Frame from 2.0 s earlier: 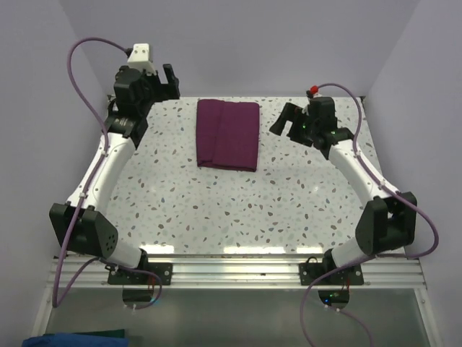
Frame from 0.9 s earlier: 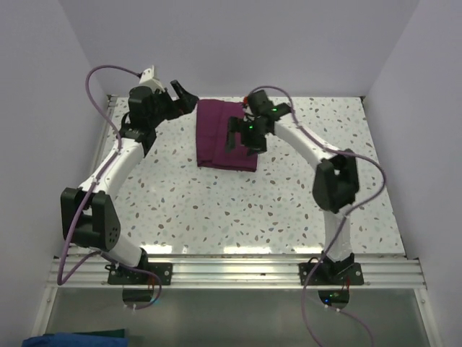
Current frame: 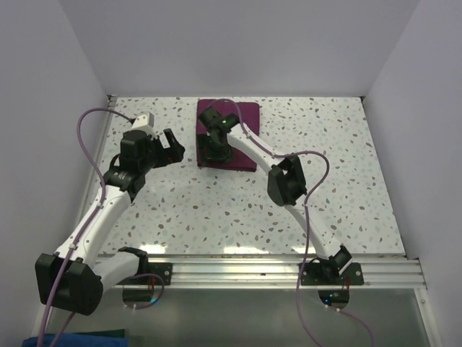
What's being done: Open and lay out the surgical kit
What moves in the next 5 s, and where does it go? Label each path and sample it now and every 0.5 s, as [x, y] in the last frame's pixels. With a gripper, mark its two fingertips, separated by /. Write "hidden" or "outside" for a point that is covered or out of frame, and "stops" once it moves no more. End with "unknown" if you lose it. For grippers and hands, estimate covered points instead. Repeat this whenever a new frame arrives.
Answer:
purple cloth wrap: [227, 135] [228, 135] [228, 134] [228, 134] [228, 134] [228, 134] [229, 134] [234, 135] [250, 147] stops
robot's left gripper: [161, 153]/[183, 148] [163, 157]/[185, 153] [165, 159]/[187, 155] [177, 165]/[198, 161] [192, 153]/[212, 148] [190, 162]/[207, 157] [205, 160]/[207, 159] [206, 158]/[206, 158] [200, 167]/[200, 167] [192, 153]/[212, 152] [233, 150]/[247, 154]
robot's right gripper: [204, 165]/[221, 163] [218, 162]/[221, 161] [222, 159]/[223, 158] [222, 148]/[228, 148] [219, 154]/[232, 152] [224, 162]/[225, 161] [228, 157]/[228, 157] [270, 125]/[270, 125] [310, 167]/[317, 169] [317, 160]/[340, 168] [315, 158]/[339, 166]

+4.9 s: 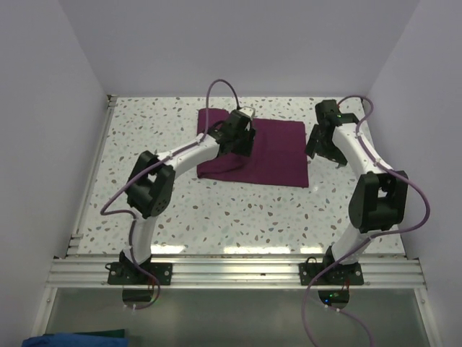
purple cloth wrap: [252, 148] [252, 148] [246, 148] [237, 149] [232, 149] stops
robot's left gripper: [234, 146]/[249, 150] [234, 159]/[237, 159] [217, 139]/[217, 139] [159, 173]/[183, 168] [161, 173]/[184, 167] [161, 175]/[185, 170] [162, 173]/[185, 168] [163, 173]/[186, 169] [164, 173]/[187, 169] [166, 169]/[189, 165] [171, 131]/[194, 125]
robot's right gripper: [314, 157]/[339, 165] [316, 158]/[341, 166] [305, 149]/[329, 157] [289, 122]/[311, 131] [295, 121]/[310, 127] [302, 123]/[313, 128] [302, 124]/[306, 126] [304, 125]/[304, 125] [309, 128]/[309, 128] [314, 119]/[314, 119] [288, 135]/[288, 135]

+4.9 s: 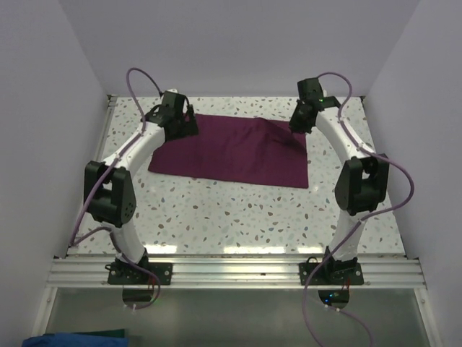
purple cloth wrap: [232, 150] [228, 169] [226, 191] [226, 191] [226, 191] [226, 191] [227, 187] [227, 185] stops
robot's left gripper: [170, 138]/[193, 133] [171, 107]/[193, 100] [170, 114]/[192, 106] [166, 115]/[188, 109] [144, 135]/[162, 128] [162, 134]/[165, 133] [164, 134]/[164, 134] [162, 132]/[162, 132] [150, 127]/[168, 118] [175, 115]/[191, 110] [201, 115]/[213, 113]
robot's right gripper: [293, 131]/[293, 131] [298, 211]/[298, 211] [290, 234]/[316, 238] [267, 149]/[291, 155] [297, 137]/[316, 148] [289, 137]/[301, 145] [292, 137]/[292, 137] [288, 131]/[305, 141] [301, 154]/[322, 163] [306, 147]/[328, 158] [310, 157]/[333, 168]

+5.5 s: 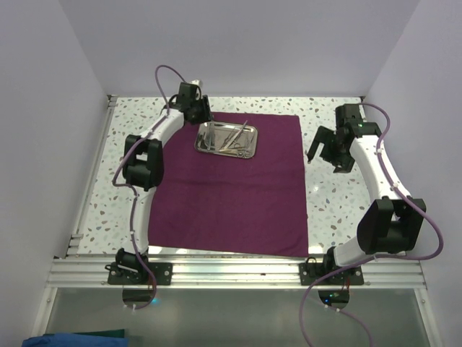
robot's left gripper: [205, 121]/[213, 120] [202, 134]/[209, 133] [200, 129]/[207, 129] [205, 141]/[213, 141] [203, 146]/[212, 146] [207, 145]/[214, 146] [210, 145]/[210, 145] [214, 137]/[214, 137] [207, 141]/[207, 141] [194, 153]/[206, 153] [207, 121]/[220, 122]
robot's right gripper: [310, 160]/[334, 170] [310, 165]/[333, 175] [310, 169]/[333, 179] [310, 172]/[334, 182] [310, 173]/[334, 183] [310, 173]/[334, 183] [310, 174]/[334, 184] [310, 174]/[333, 184] [309, 174]/[333, 183] [309, 175]/[333, 184] [311, 176]/[336, 186]

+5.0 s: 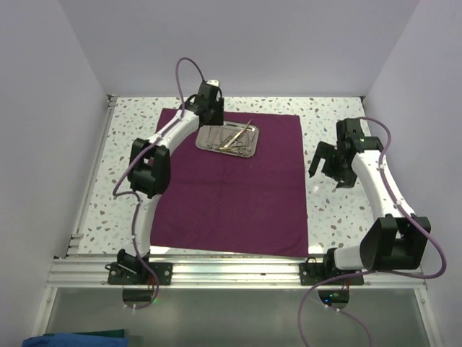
steel scalpel handle: [209, 132] [209, 132] [209, 132] [209, 132] [209, 132] [197, 120] [186, 164] [185, 189] stops
robot's left gripper: [207, 121]/[220, 122] [207, 123]/[216, 123] [204, 125]/[213, 125] [208, 127]/[212, 127] [209, 127]/[210, 127] [199, 116]/[200, 116] [187, 159]/[187, 159] [177, 182]/[193, 181] [197, 124]/[214, 123] [214, 126]/[228, 125] [220, 124]/[233, 123]
robot's right gripper: [311, 176]/[336, 186] [314, 179]/[339, 189] [312, 179]/[337, 189] [311, 178]/[335, 188] [310, 178]/[334, 187] [308, 174]/[332, 183] [306, 176]/[329, 186] [307, 181]/[330, 191] [309, 183]/[333, 193] [313, 191]/[338, 201] [314, 192]/[339, 201]

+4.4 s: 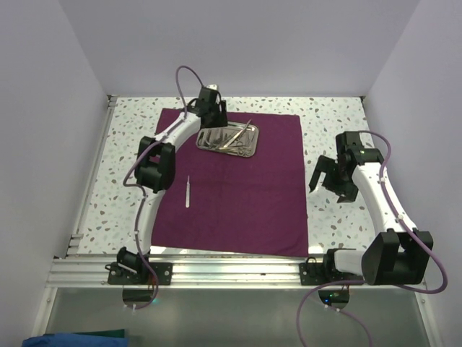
steel scalpel handle: [221, 129] [221, 129] [220, 129] [214, 126] [198, 113] [192, 169] [190, 191] stops
robot's left gripper: [212, 125]/[226, 124] [221, 124]/[234, 123] [219, 125]/[219, 125] [216, 122]/[216, 122] [198, 107]/[198, 107] [186, 181]/[186, 181] [186, 160]/[202, 159] [211, 125]/[224, 125] [214, 124]/[223, 124] [213, 125]/[216, 125] [215, 127]/[217, 127]
robot's right gripper: [312, 190]/[337, 200] [314, 191]/[339, 201] [311, 190]/[336, 200] [310, 188]/[335, 197] [306, 183]/[330, 193] [303, 183]/[327, 192] [304, 183]/[327, 192] [307, 187]/[331, 196] stops

